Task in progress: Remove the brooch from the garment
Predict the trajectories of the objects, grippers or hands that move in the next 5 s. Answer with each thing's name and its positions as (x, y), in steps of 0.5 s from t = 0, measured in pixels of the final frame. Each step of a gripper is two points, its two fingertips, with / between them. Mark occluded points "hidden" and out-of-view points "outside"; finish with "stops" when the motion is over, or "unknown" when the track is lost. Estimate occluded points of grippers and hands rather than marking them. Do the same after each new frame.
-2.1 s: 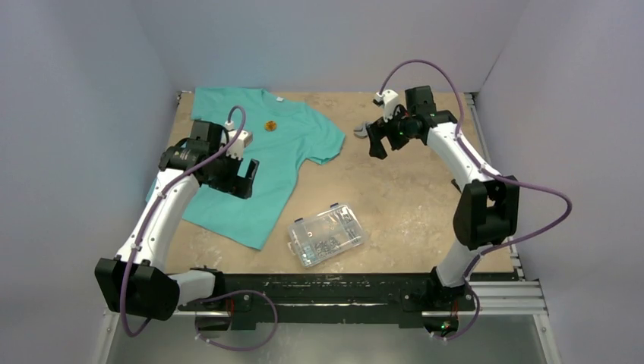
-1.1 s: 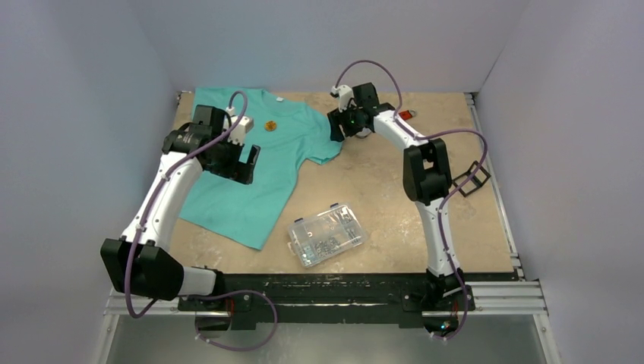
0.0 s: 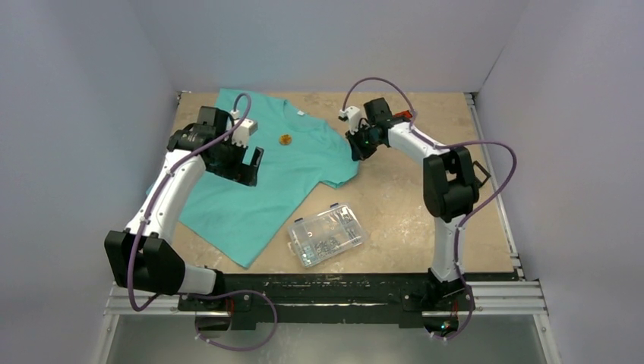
round orange brooch with silver back: (286, 140) (310, 153) (310, 153) (311, 154) (316, 160) (323, 174) (325, 176) hidden hidden (328, 181) (328, 181)
teal T-shirt: (258, 171) (277, 181) (279, 181) (279, 181) (281, 184) (283, 187) stops
robot's left gripper: (230, 175)/(256, 184) (258, 167)/(279, 175) (288, 156)/(302, 163) (281, 153)/(296, 159) (285, 154)/(296, 160) (307, 164)/(316, 170) (315, 172)/(328, 179) (320, 174)/(333, 183) (324, 175)/(333, 181) stops
robot's right gripper: (354, 157)/(354, 157) (373, 187)/(373, 187) (356, 157)/(364, 149) (331, 146)/(339, 142) (341, 167)/(347, 163) (348, 185)/(353, 182) (348, 189)/(352, 187) (348, 187)/(353, 186) (349, 188)/(353, 187) stops

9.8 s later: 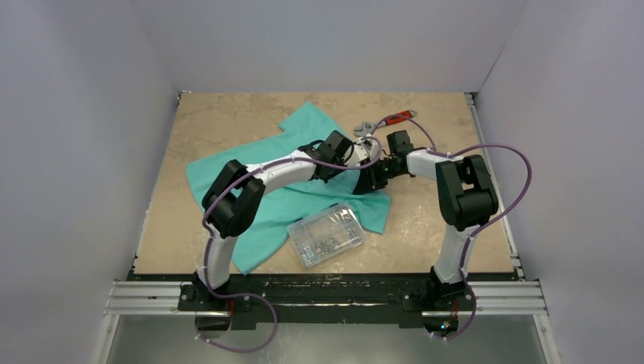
robot's left gripper: (327, 171)/(327, 171) (330, 178)/(330, 178) (329, 175)/(329, 175) (333, 175)/(333, 175) (336, 174)/(336, 174) (336, 173)/(336, 173) (319, 165)/(327, 172) (310, 169)/(316, 171) (319, 162)/(322, 163) (319, 172)/(322, 173) (324, 171)/(324, 171)
robot's right gripper: (354, 193)/(357, 193) (354, 189)/(359, 188) (352, 180)/(360, 177) (345, 175)/(350, 169) (338, 179)/(339, 174) (337, 177)/(337, 177) (335, 176)/(335, 176) (332, 177)/(332, 177) (331, 173)/(331, 173) stops

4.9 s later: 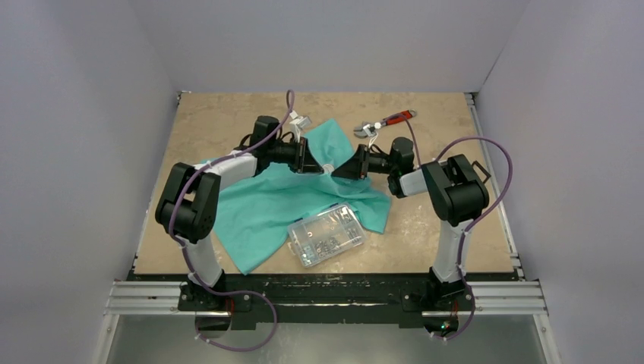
round orange brooch with silver back: (328, 168) (331, 172) (332, 179) (334, 182) (334, 182) (333, 180) stops
robot's left gripper: (324, 171)/(324, 171) (326, 173)/(326, 173) (328, 179)/(328, 179) (331, 183)/(331, 183) (331, 183)/(331, 183) (324, 172)/(327, 180) (316, 168)/(322, 174) (323, 171)/(330, 177) (326, 175)/(332, 180) stops
robot's right gripper: (332, 173)/(333, 172) (339, 171)/(340, 166) (343, 189)/(343, 183) (338, 182)/(338, 178) (336, 183)/(336, 182) (335, 184)/(335, 184) (336, 179)/(336, 179) stops

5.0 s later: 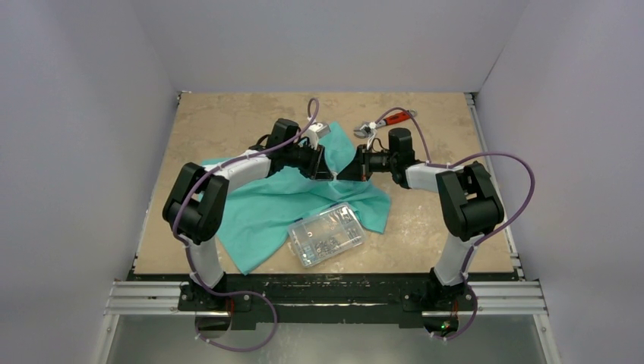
round orange brooch with silver back: (333, 176) (333, 176) (332, 177) (333, 176) (334, 176) (334, 175) (333, 177) (328, 178) (325, 175) (328, 165) (331, 153)
robot's left gripper: (331, 176)/(333, 177) (330, 174)/(334, 177) (324, 172)/(328, 175) (326, 173)/(329, 175) (329, 177)/(329, 177) (329, 176)/(329, 176) (329, 177)/(329, 177) (324, 180)/(324, 180) (318, 179)/(318, 179) (315, 164)/(315, 164) (326, 152)/(326, 152)
robot's right gripper: (336, 177)/(336, 177) (336, 178)/(336, 178) (336, 178)/(336, 178) (336, 178)/(336, 178) (336, 179)/(337, 177) (339, 186)/(342, 181) (341, 188)/(341, 188) (341, 187)/(341, 187) (342, 187)/(342, 187) (341, 188)/(344, 182) (342, 172)/(346, 157)

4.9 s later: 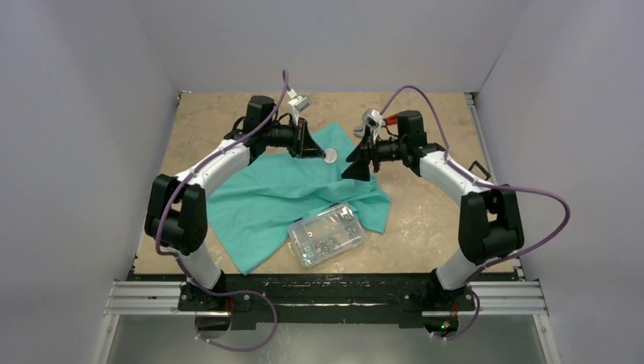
round orange brooch with silver back: (330, 156) (334, 143) (336, 139) stops
robot's left gripper: (325, 155)/(325, 155) (329, 141)/(329, 141) (330, 137)/(330, 137) (335, 138)/(335, 138) stops
robot's right gripper: (342, 175)/(346, 161) (342, 158)/(344, 145) (340, 147)/(340, 140) (340, 143)/(340, 139) stops

